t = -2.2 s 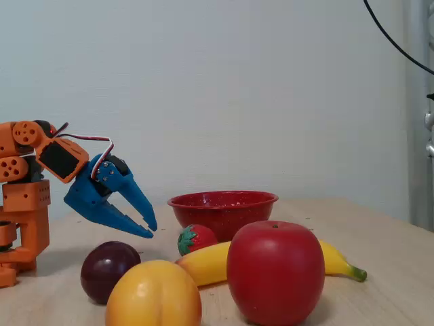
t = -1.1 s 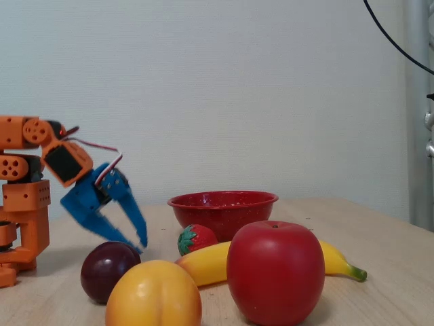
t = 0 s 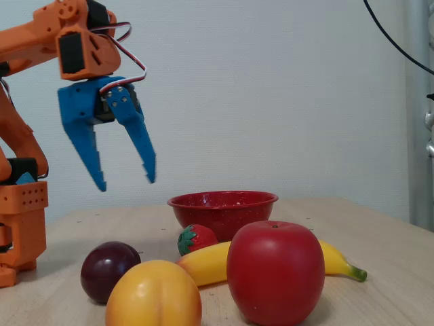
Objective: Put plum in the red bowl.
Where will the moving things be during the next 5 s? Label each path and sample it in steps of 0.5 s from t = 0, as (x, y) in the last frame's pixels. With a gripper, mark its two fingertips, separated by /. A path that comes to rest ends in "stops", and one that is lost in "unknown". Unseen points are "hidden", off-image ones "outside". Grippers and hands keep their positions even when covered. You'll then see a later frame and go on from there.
blue robot gripper: (104, 191)/(153, 182) (90, 221)/(164, 196) (77, 251)/(176, 210) (71, 271)/(179, 224) (70, 284)/(178, 236) (75, 292)/(184, 241) (79, 298)/(186, 245) (80, 301)/(186, 248) (81, 301)/(180, 254) (82, 301)/(170, 264) (83, 299)/(162, 265)

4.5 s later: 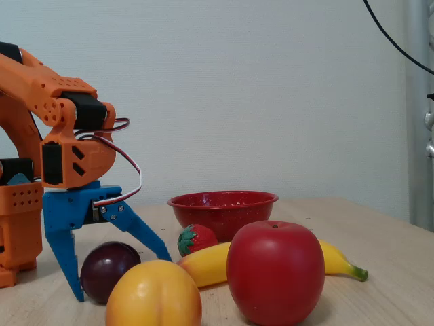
dark purple plum: (111, 273) (112, 273) (120, 261) (157, 201) (193, 147) (215, 130) (224, 159) (240, 195) (245, 211) stops
blue robot gripper: (82, 301)/(170, 264) (83, 299)/(162, 265) (92, 287)/(162, 255) (135, 229)/(200, 198) (180, 176)/(230, 142) (213, 156)/(239, 119) (215, 178)/(236, 143) (209, 202)/(238, 167) (213, 190)/(228, 173) (198, 185)/(201, 178) (178, 200)/(181, 193)

